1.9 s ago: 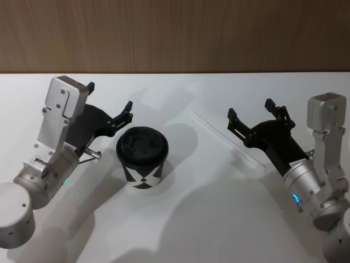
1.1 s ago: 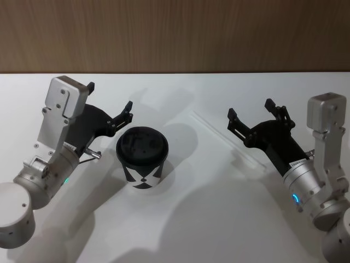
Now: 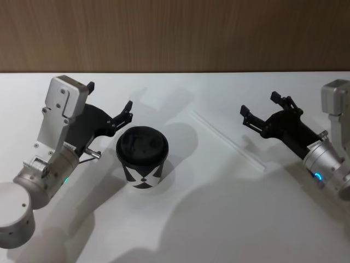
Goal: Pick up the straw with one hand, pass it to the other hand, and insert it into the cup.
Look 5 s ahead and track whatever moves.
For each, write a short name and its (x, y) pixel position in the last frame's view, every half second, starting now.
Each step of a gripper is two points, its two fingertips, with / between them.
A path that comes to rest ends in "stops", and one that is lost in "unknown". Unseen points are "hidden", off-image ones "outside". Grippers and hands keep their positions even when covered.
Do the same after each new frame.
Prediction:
translucent white straw: (228, 140) (228, 140) (228, 140) (228, 140) (228, 140) (228, 140) (228, 141) (227, 142) (225, 142) (216, 118) (206, 87)
robot's right gripper: (243, 108)/(273, 94) (249, 118)/(275, 103) (248, 125)/(275, 110) (245, 138)/(271, 121) (239, 149)/(264, 130) (235, 154)/(260, 134) (236, 155)/(254, 140) (239, 153)/(246, 147) (241, 154)/(243, 153) (241, 132)/(242, 131) (237, 89)/(238, 89)

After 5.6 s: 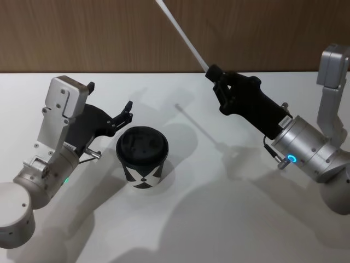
translucent white straw: (193, 50) (185, 50) (182, 51) stops
robot's left gripper: (93, 84)/(129, 103) (93, 84)/(129, 103) (91, 72)/(129, 91) (97, 67)/(135, 86) (114, 72)/(147, 89) (124, 64)/(154, 81) (124, 56)/(153, 76) (121, 57)/(150, 75) (116, 61)/(141, 69) (126, 61)/(143, 58) (144, 54)/(156, 47)
robot's right gripper: (209, 69)/(210, 68) (201, 69)/(202, 68) (199, 70)/(200, 70) stops

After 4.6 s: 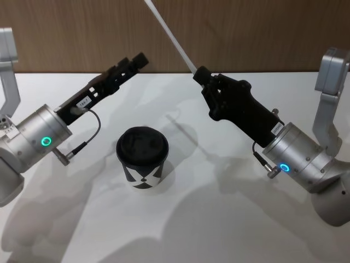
translucent white straw: (181, 51) (181, 51) (181, 51) (181, 51) (181, 51) (181, 51) (181, 51) (182, 51) (178, 51) (171, 51) (151, 56)
robot's left gripper: (129, 60)/(145, 57) (147, 53)/(159, 45) (158, 45)/(168, 35) (166, 39)/(176, 29) (173, 34)/(182, 24) (178, 29)/(185, 21) (180, 26)/(182, 24) (182, 26)/(182, 26) (184, 27)/(184, 27) (175, 29)/(176, 28) (155, 35)/(156, 35)
robot's right gripper: (198, 71)/(199, 70) (198, 71)/(199, 70) (198, 71)/(199, 70) (198, 71)/(199, 70) (198, 71)/(199, 70) (198, 71)/(199, 70) (198, 71)/(199, 70) (198, 71)/(199, 70) (190, 72)/(202, 64) (183, 76)/(208, 60) (182, 78)/(209, 60)

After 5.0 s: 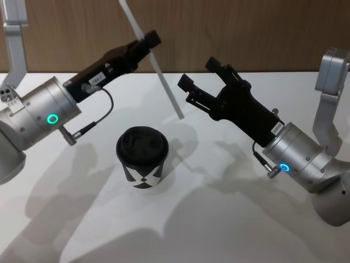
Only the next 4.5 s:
translucent white straw: (151, 56) (140, 66) (135, 73) (133, 78) (133, 82) (133, 85) (139, 93) (154, 115) (157, 125) (161, 134)
robot's left gripper: (155, 35)/(156, 35) (149, 52)/(149, 52) (143, 60)/(144, 60) (142, 65)/(143, 65) (142, 69)/(143, 69) (141, 71)/(142, 71) (146, 75)/(147, 75) (152, 80)/(159, 83) (138, 86)/(155, 90) (114, 96)/(132, 97)
robot's right gripper: (182, 78)/(209, 60) (182, 78)/(209, 60) (182, 78)/(209, 60) (182, 78)/(209, 60) (182, 78)/(209, 60) (182, 78)/(209, 60) (182, 78)/(209, 60) (182, 78)/(209, 60) (181, 78)/(209, 60) (187, 92)/(216, 72)

